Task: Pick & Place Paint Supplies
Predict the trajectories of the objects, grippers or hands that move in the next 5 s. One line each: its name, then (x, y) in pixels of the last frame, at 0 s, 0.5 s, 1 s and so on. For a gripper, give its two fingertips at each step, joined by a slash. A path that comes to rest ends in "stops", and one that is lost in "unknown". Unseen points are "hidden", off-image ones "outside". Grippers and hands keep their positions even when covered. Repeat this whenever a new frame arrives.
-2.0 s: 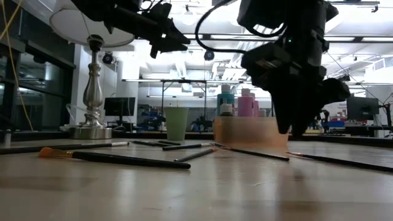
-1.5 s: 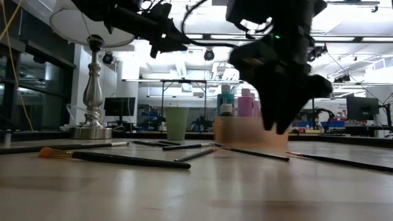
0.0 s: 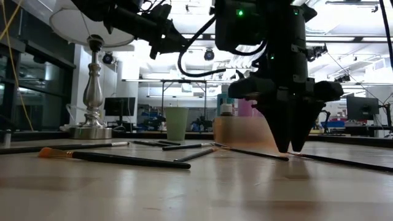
long thin black paintbrush: (341, 161) (341, 161) (341, 159) (319, 127) (265, 62) (224, 17) (209, 9) (199, 15) (197, 17) (192, 31) (185, 62)
robot's left gripper: (186, 50)/(189, 44) (185, 52)/(188, 46) (185, 52)/(188, 46) (186, 51)/(189, 45) (192, 32)/(191, 23) (200, 9)/outside (204, 5)/outside (204, 6)/outside outside (201, 18)/(201, 18) (189, 55)/(189, 55)
robot's right gripper: (284, 153)/(296, 152) (284, 162)/(295, 161) (295, 163)/(296, 163) (274, 123)/(274, 123) (240, 44)/(240, 44) outside outside outside outside outside outside

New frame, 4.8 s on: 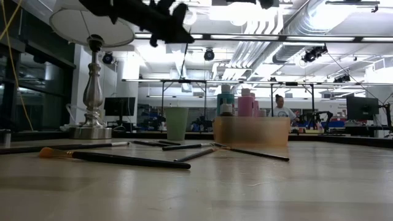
long thin black paintbrush: (185, 52) (183, 76) (181, 99) (180, 118) stops
robot's left gripper: (192, 42)/(192, 42) (183, 67)/(184, 67) (183, 82)/(184, 82) (182, 72)/(190, 69) (183, 51)/(188, 46) (184, 45)/(188, 38) (187, 41)/(191, 34) (188, 41)/(191, 34) (187, 45)/(190, 37) stops
robot's right gripper: outside outside outside (225, 0)/(234, 16) (218, 6)/(225, 22) (208, 3)/(214, 17) (223, 2)/(228, 12) (230, 76)/(239, 81) (209, 110)/(219, 114) (215, 135)/(225, 137) (214, 135)/(224, 137)

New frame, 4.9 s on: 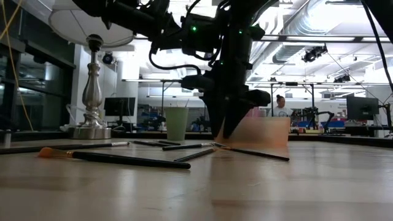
thin black paintbrush: (253, 153) (254, 153) (254, 153) (254, 153) (258, 152) (264, 150) (268, 148) (251, 99) (234, 43) (212, 22) (188, 10)
robot's left gripper: (186, 45)/(190, 38) (186, 46)/(190, 38) (186, 47)/(190, 39) (186, 47)/(190, 39) (186, 47)/(190, 39) (186, 47)/(190, 39) (186, 47)/(190, 39) (186, 47)/(190, 39) (190, 38)/(192, 27) (193, 13)/outside (193, 2)/outside
robot's right gripper: (215, 135)/(224, 137) (211, 136)/(221, 138) (215, 146)/(225, 147) (217, 148)/(227, 149) (220, 158)/(230, 158) (226, 159)/(228, 159) (225, 151)/(225, 151) (214, 95)/(214, 95) (221, 29)/(221, 29) outside outside

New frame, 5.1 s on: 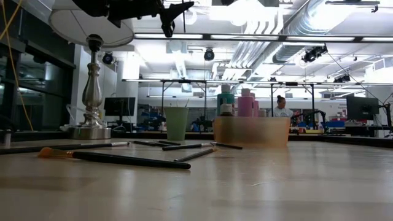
thin black paintbrush: (183, 7) (183, 25) (183, 43) (184, 60) (181, 82) (180, 89) (182, 108) (182, 117) stops
robot's left gripper: (193, 2)/outside outside (193, 10)/(193, 10) (190, 55)/(190, 55) (184, 76)/(184, 76) (181, 86)/(183, 86) (178, 83)/(186, 83) (180, 73)/(187, 71) (177, 52)/(182, 47) (175, 23)/(179, 15) outside
robot's right gripper: outside outside outside outside outside outside outside outside/(224, 1) outside/(218, 5) outside outside

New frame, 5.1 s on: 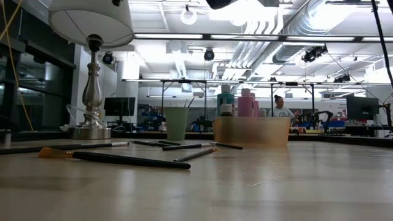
black paintbrush with copper ferrule: (196, 155) (196, 155) (196, 155) (196, 155) (196, 155) (201, 137) (206, 119) (203, 48) hidden hidden (189, 1)
robot's right gripper: outside (180, 79)/(199, 86) (203, 128)/(223, 129) (207, 146)/(227, 147) (210, 155)/(224, 157) (219, 158)/(220, 158) (210, 144)/(211, 144) (197, 39)/(197, 39) outside outside outside

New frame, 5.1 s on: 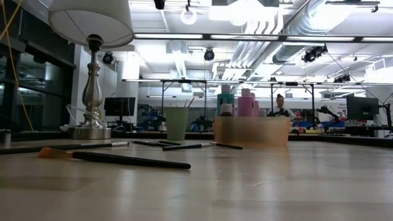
black paintbrush with copper ferrule: (189, 1) hidden (181, 22) (181, 68) (181, 88) (181, 108) (181, 116) stops
robot's left gripper: outside outside (184, 13)/(184, 13) (182, 60)/(182, 60) (178, 83)/(182, 82) (180, 76)/(189, 71) (188, 79)/(195, 72) (188, 47)/(189, 44) (169, 23)/(169, 21) (161, 25)/(161, 22) (161, 24)/(161, 22)
robot's right gripper: outside outside outside outside outside outside outside/(253, 4) (226, 22)/(241, 37) (228, 110)/(249, 112) (223, 133)/(243, 132) (223, 133)/(239, 132)

